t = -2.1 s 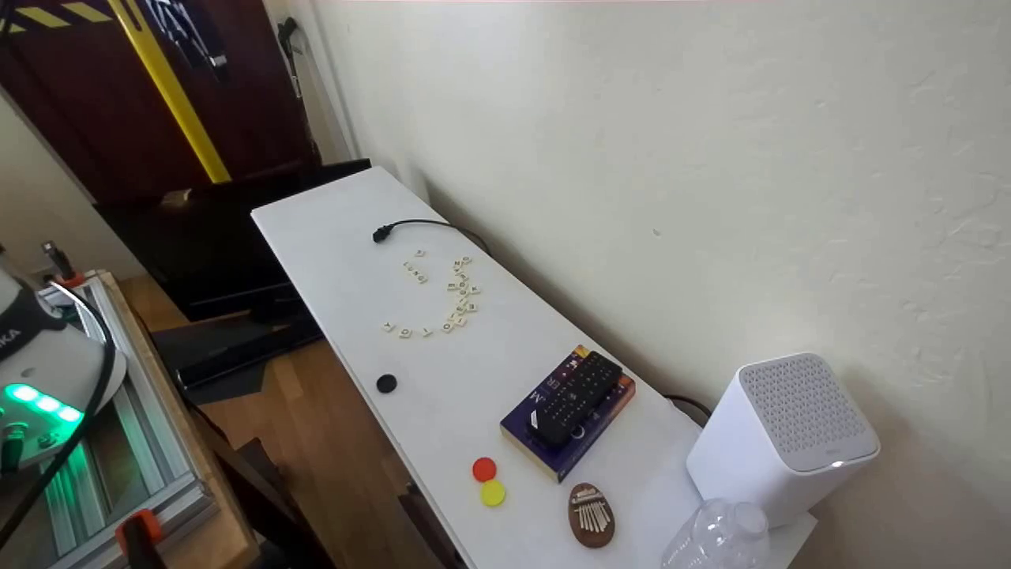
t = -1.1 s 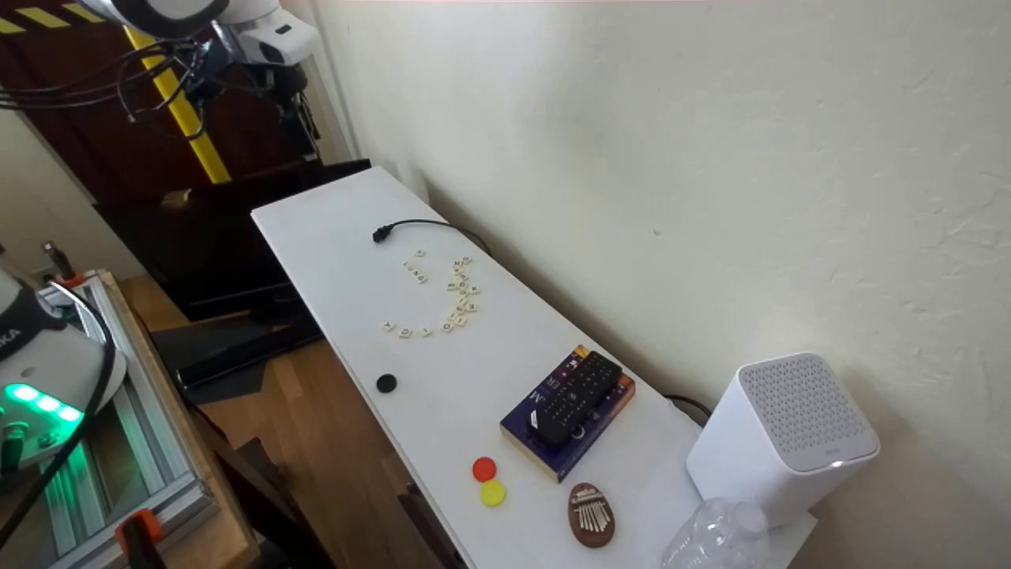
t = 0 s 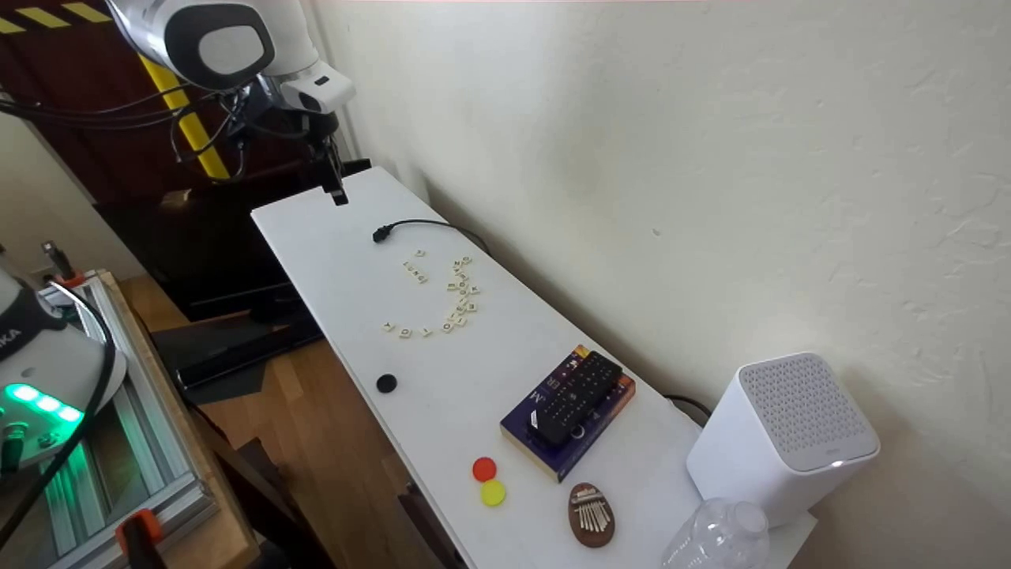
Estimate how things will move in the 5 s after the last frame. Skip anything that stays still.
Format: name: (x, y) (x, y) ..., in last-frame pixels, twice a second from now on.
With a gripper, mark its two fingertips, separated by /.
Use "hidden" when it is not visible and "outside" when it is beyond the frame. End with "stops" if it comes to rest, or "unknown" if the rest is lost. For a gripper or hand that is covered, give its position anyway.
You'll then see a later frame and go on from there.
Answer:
gripper: (342, 201)/(339, 173) (369, 216)/(363, 191) (384, 231)/(380, 221) (384, 244)/(384, 244) (391, 252)/(391, 252) (395, 257)/(395, 257) (397, 258)/(397, 257) (402, 258)/(402, 258) (406, 261)/(406, 261) (408, 260)/(408, 260) (413, 254)/(413, 254)

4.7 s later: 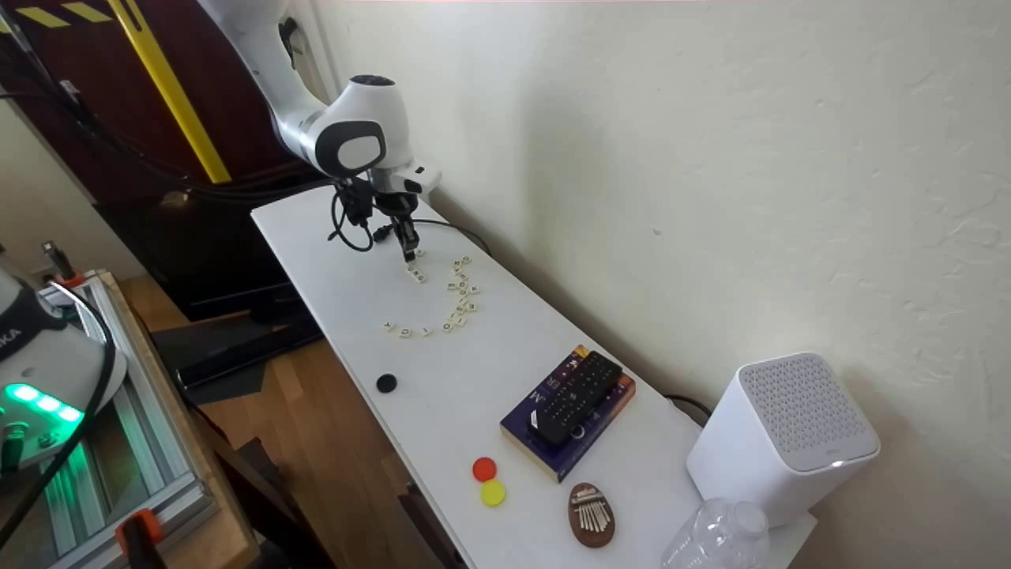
gripper: (410, 258)/(409, 258) (414, 253)/(414, 252) (415, 250)/(415, 250) (412, 239)/(412, 239) (404, 249)/(404, 248) (389, 281)/(389, 281) (384, 297)/(383, 297) (383, 317)/(383, 317) (382, 327)/(381, 327) (380, 328)/(379, 328) (373, 322)/(372, 322)

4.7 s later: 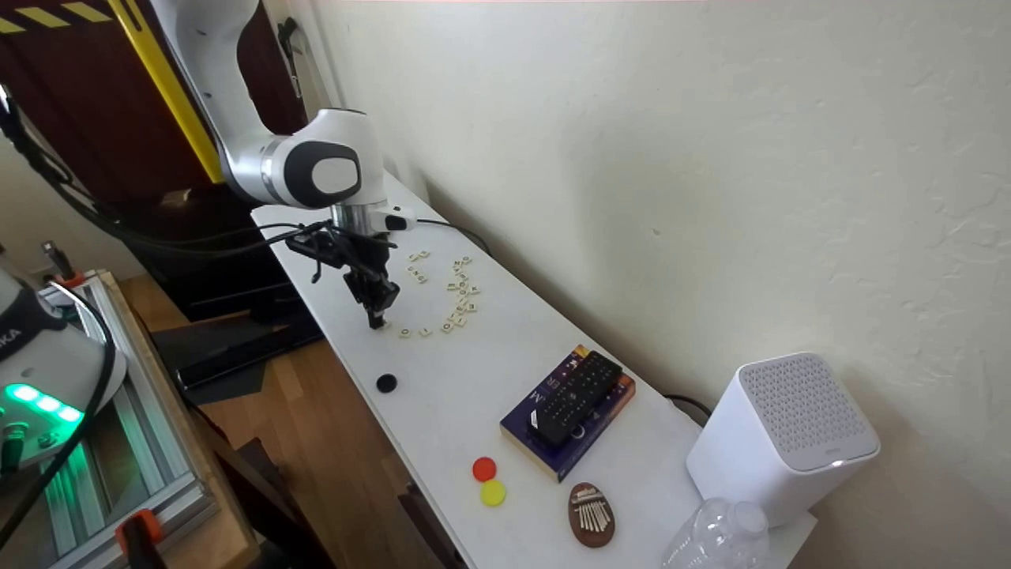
small cream letter tile: (387, 324) (381, 314) (378, 298) (378, 286) (382, 276) (389, 270) (394, 265) stops
gripper: (377, 326)/(377, 326) (371, 316)/(370, 316) (368, 300)/(368, 300) (369, 288)/(369, 288) (374, 279)/(374, 279) (380, 271)/(380, 271) (385, 266)/(385, 265) (388, 263)/(388, 262) stops

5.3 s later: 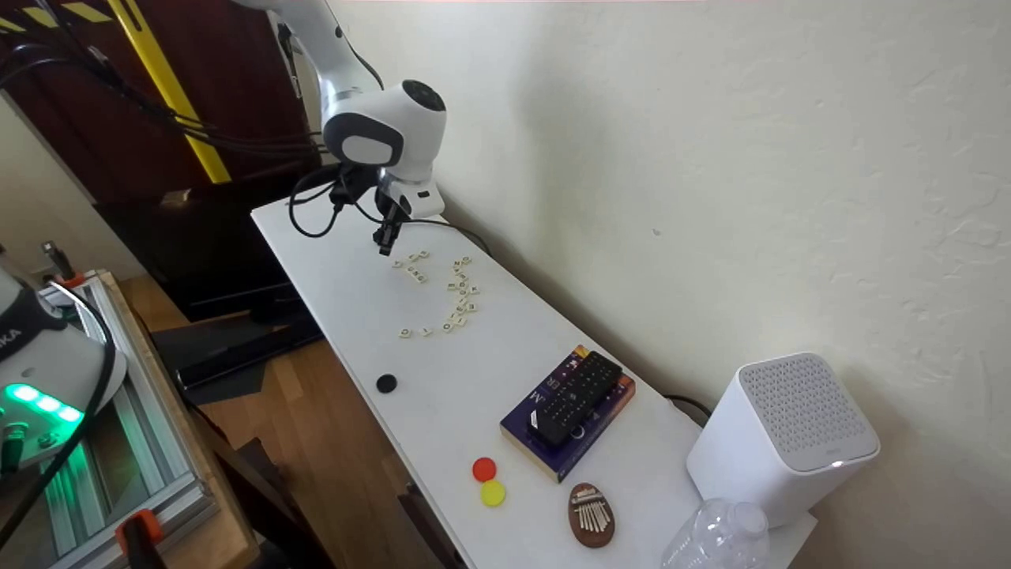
small cream letter tile: (404, 333) (404, 333) (404, 333) (404, 333) (404, 333) (404, 333) (404, 333) (404, 333) (406, 330) (406, 318) (404, 303)
gripper: (384, 254)/(384, 254) (376, 277)/(376, 277) (381, 298)/(381, 298) (377, 318)/(377, 317) (383, 327)/(383, 326) (390, 330)/(390, 330) (394, 330)/(394, 329) (398, 328)/(398, 328) (398, 331)/(398, 330) (399, 314)/(399, 314) (398, 303)/(397, 302)

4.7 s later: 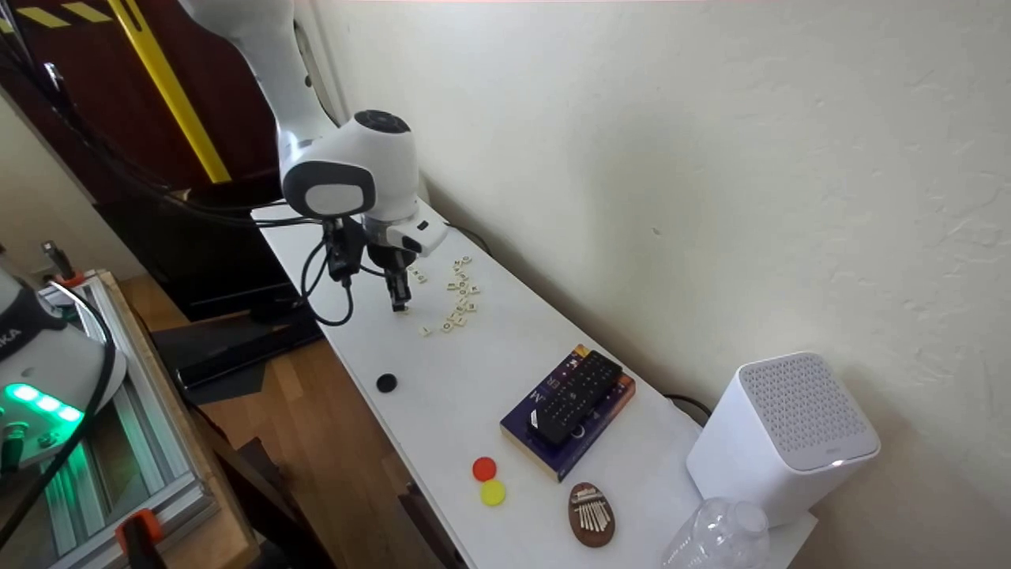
small cream letter tile: (404, 311) (404, 300) (401, 290) (398, 283) (398, 277) (401, 273) (404, 271) stops
gripper: (398, 309)/(398, 309) (398, 298)/(397, 298) (394, 288)/(394, 288) (391, 283)/(391, 283) (391, 278)/(391, 277) (392, 273)/(391, 273) (392, 271)/(392, 271) (394, 270)/(394, 270) (396, 269)/(396, 268) stops

